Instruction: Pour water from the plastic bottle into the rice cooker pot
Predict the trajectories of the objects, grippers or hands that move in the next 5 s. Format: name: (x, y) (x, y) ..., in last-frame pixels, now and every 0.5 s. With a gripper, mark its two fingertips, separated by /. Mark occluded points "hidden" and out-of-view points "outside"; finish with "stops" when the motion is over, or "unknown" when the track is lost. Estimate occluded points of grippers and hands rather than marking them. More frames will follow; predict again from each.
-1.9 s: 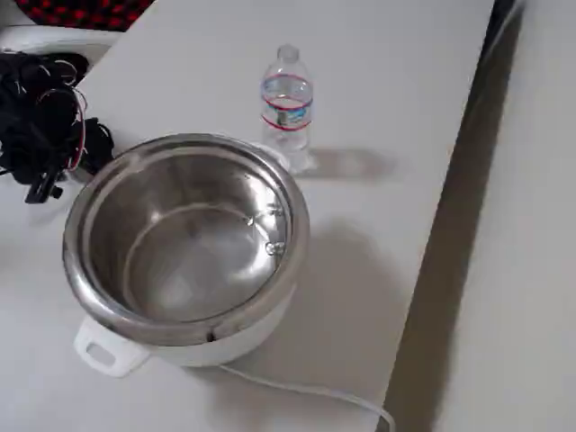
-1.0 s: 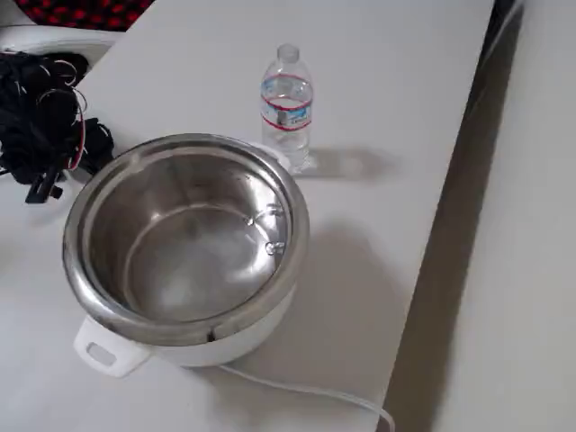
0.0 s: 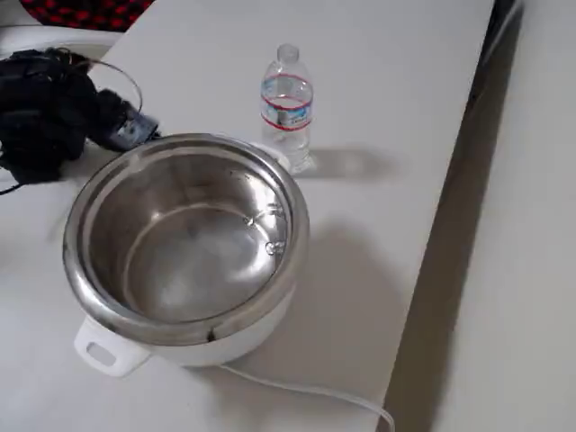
clear plastic water bottle: (287, 112) (287, 112) (287, 112) (292, 116) (300, 123) (306, 130) (310, 136) (313, 136) (316, 134) (314, 114) (310, 96)
black robot gripper: (173, 171)/(181, 161) (208, 156)/(213, 129) (243, 142)/(245, 97) (271, 144)/(271, 95) (296, 157)/(294, 112) (312, 164)/(309, 125) (315, 164)/(311, 133) (313, 159)/(311, 133) (311, 154)/(310, 131) (310, 138)/(311, 113) (304, 121)/(311, 97)

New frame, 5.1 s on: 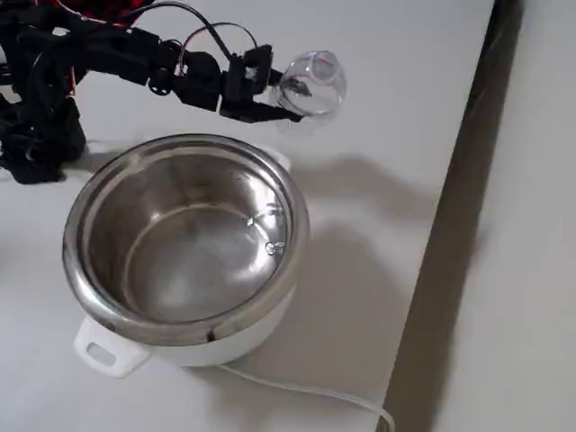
clear plastic water bottle: (310, 93) (311, 71) (285, 59) (261, 62) (249, 86) (236, 109) (230, 107) (225, 100) (218, 97) (211, 94) (204, 91)
black robot gripper: (302, 118)/(311, 94) (308, 97)/(311, 72) (287, 88)/(296, 61) (264, 88)/(279, 62) (250, 98)/(265, 78) (235, 108)/(251, 94) (228, 104)/(245, 92) (222, 96)/(241, 85) (217, 90)/(236, 77) (211, 84)/(230, 69) (205, 77)/(224, 61)

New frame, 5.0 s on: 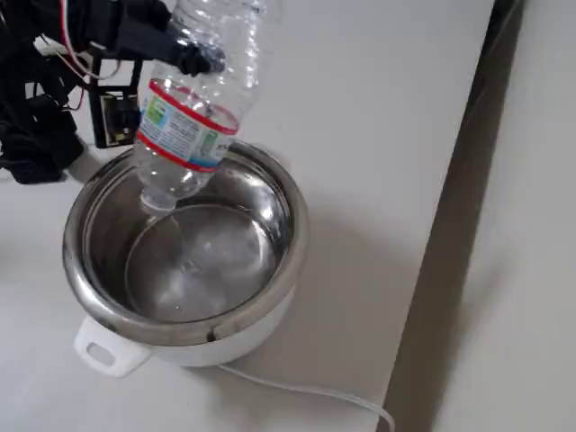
clear plastic water bottle: (204, 91) (235, 93) (266, 95) (275, 92) (284, 89) (291, 93) (298, 96) stops
black robot gripper: (205, 77)/(224, 61) (235, 81)/(255, 64) (265, 85)/(285, 67) (275, 100)/(285, 79) (285, 116)/(284, 90) (283, 116)/(279, 84) (281, 115)/(273, 78) (237, 120)/(234, 88) (181, 127)/(186, 103) (145, 153)/(152, 137) (114, 184)/(122, 176)

